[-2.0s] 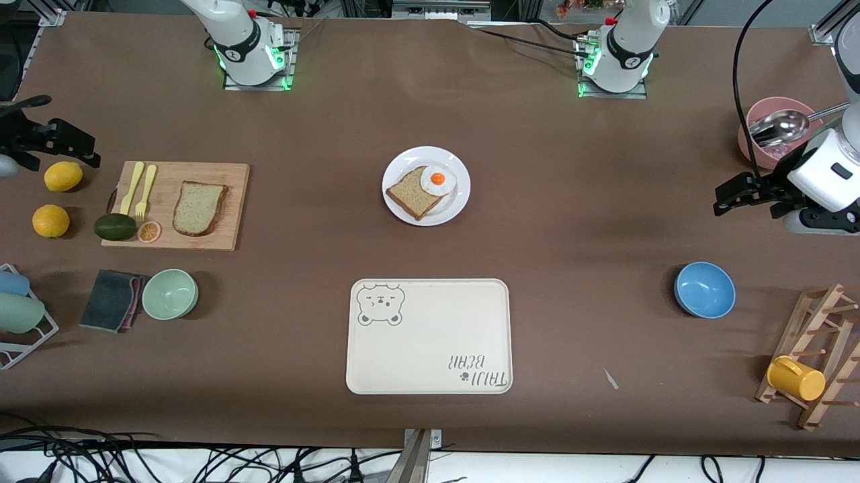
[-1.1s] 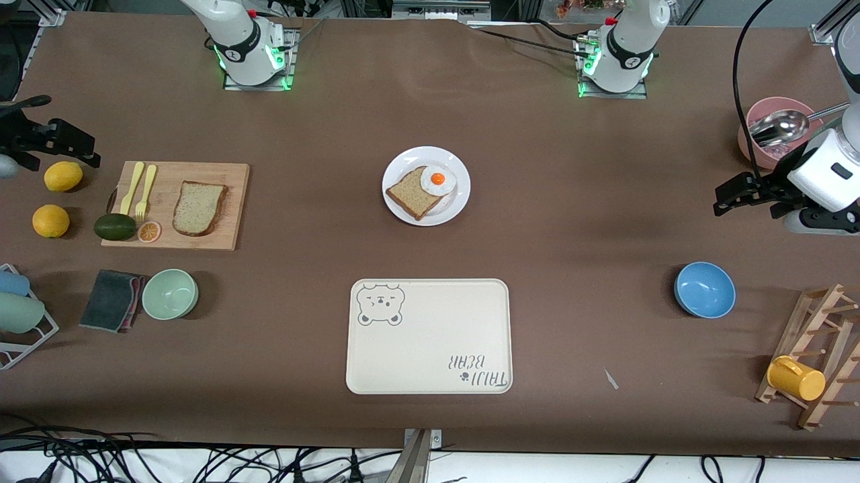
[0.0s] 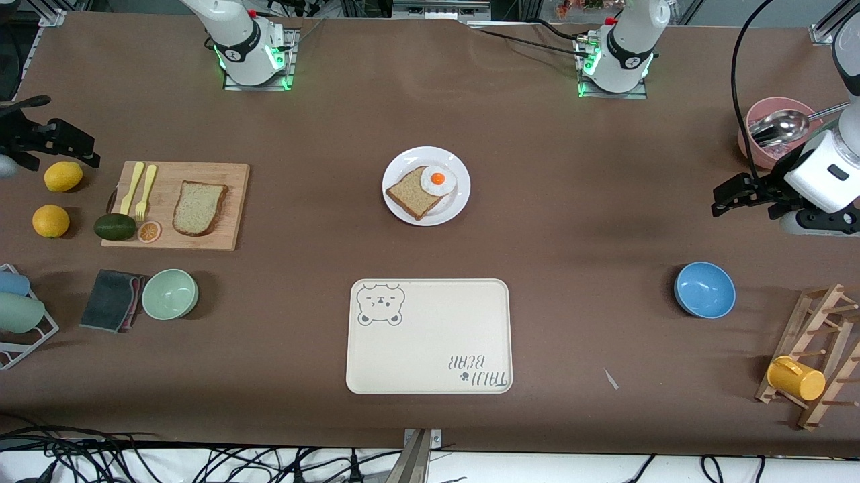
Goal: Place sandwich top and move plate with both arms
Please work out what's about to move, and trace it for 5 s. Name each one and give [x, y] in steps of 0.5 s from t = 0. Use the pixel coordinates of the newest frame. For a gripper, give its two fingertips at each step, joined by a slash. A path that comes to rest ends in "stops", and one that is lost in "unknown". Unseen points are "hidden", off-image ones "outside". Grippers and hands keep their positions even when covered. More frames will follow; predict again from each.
robot's left gripper: [715, 211]/[768, 214] [714, 212]/[766, 215] [714, 214]/[767, 217] [715, 218]/[768, 221] [713, 223]/[765, 226] [712, 224]/[764, 226] [713, 223]/[765, 225] [713, 206]/[766, 209] [723, 189]/[777, 191] [737, 180]/[791, 178] [715, 189]/[769, 188]
robot's right gripper: [39, 165]/[95, 162] [37, 162]/[94, 160] [72, 182]/[122, 182] [133, 216]/[180, 222] [185, 225]/[223, 235] [199, 223]/[223, 231] [197, 222]/[215, 229] [201, 224]/[209, 228] [205, 226]/[206, 226] [208, 224]/[210, 225] [235, 215]/[237, 215]

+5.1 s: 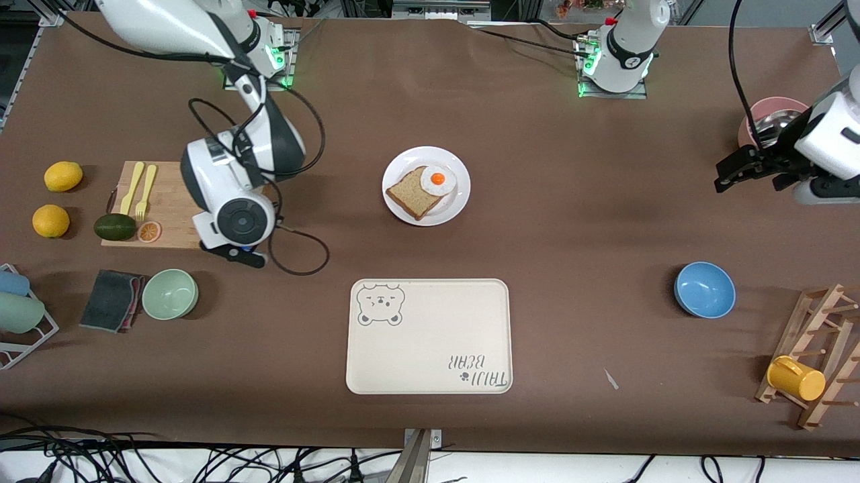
robot's left gripper: [719, 186]/[773, 185] [732, 183]/[787, 181] [757, 193]/[812, 186] [755, 196]/[809, 189] [768, 194]/[823, 189] [783, 193]/[839, 188] [779, 194]/[834, 189] [758, 194]/[813, 193] [734, 197]/[789, 197] [673, 221]/[722, 221] [635, 235]/[679, 236]
robot's right gripper: [251, 209]/[253, 210] [332, 184]/[334, 185] [398, 182]/[399, 183] [427, 180]/[428, 180] [426, 189]/[437, 193] [403, 194]/[438, 207] [328, 211]/[371, 218] [213, 226]/[259, 221] [89, 201]/[139, 197] [36, 170]/[91, 168] [26, 183]/[80, 181]

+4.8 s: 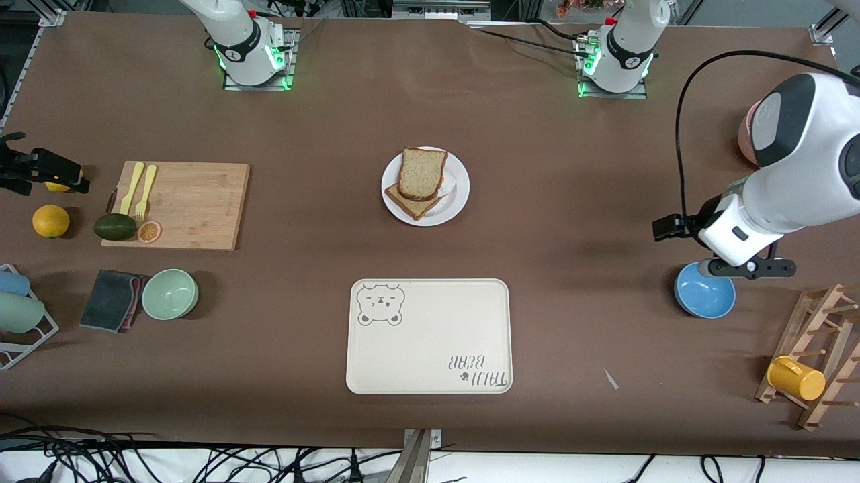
robot's left gripper: [657, 235]/[705, 236] [590, 244]/[630, 247] [532, 250]/[566, 252] [502, 231]/[530, 241] [479, 216]/[501, 229] [458, 203]/[480, 215] [452, 196]/[473, 208] [455, 197]/[474, 210] [458, 198]/[475, 211] [459, 194]/[473, 208] [457, 193]/[467, 204]
robot's right gripper: [31, 188]/[84, 186] [21, 162]/[78, 161] [26, 163]/[82, 161] [25, 152]/[80, 151] [28, 151]/[82, 150] [28, 151]/[82, 150] [28, 148]/[82, 147] [20, 144]/[74, 143] stops

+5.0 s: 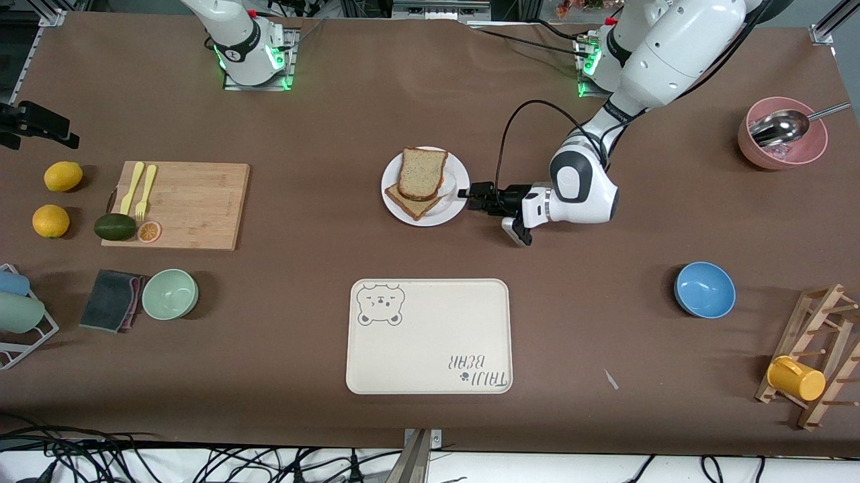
white round plate: [426, 185] [426, 185] [425, 185] [422, 183] [422, 188] [424, 209] [426, 249] [430, 299] [429, 314] [429, 329] [429, 338]
bread slice with dark crust: [422, 173] [422, 173] [421, 173] [418, 172] [419, 183] [419, 203] [421, 243] [425, 295] [424, 310] [423, 325] [422, 334]
golden bread slice: [415, 193] [415, 193] [414, 193] [411, 195] [413, 203] [414, 225] [417, 267] [423, 320] [423, 334] [423, 348] [423, 357]
fried egg: [438, 180] [438, 180] [437, 180] [434, 180] [434, 188] [436, 209] [438, 249] [442, 299] [442, 314] [441, 328] [441, 337]
robot's left gripper: [457, 193]/[468, 204] [454, 193]/[461, 201] [454, 195]/[457, 198] [454, 196]/[455, 196] [456, 199]/[456, 200] [459, 216]/[460, 217] [465, 255]/[466, 256] [471, 301]/[472, 301] [468, 321]/[468, 321] [467, 331]/[468, 331] [467, 335]/[468, 335]

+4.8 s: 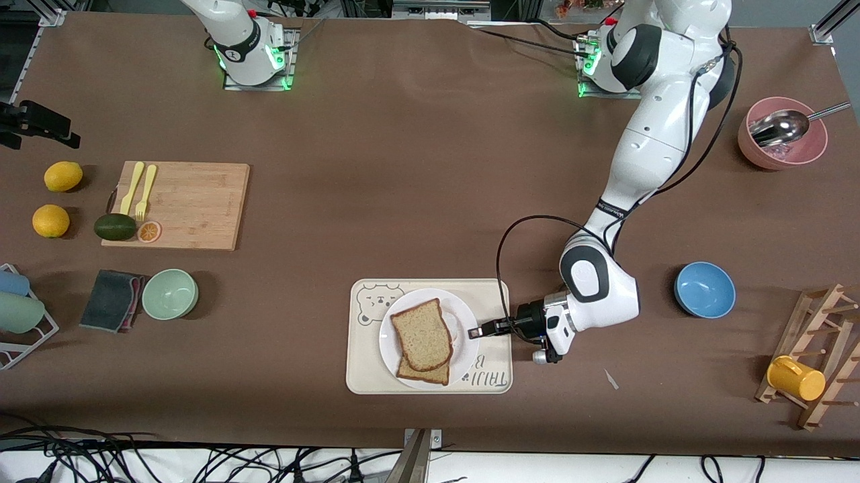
robot's left gripper: [467, 334]/[468, 334] [465, 337]/[472, 336] [478, 344]/[491, 343] [512, 335]/[532, 334] [600, 306]/[635, 298] [693, 260]/[744, 252] [760, 227]/[820, 227] [799, 201]/outside [778, 167]/[837, 173] [753, 163]/[807, 171] [740, 190]/[794, 196]

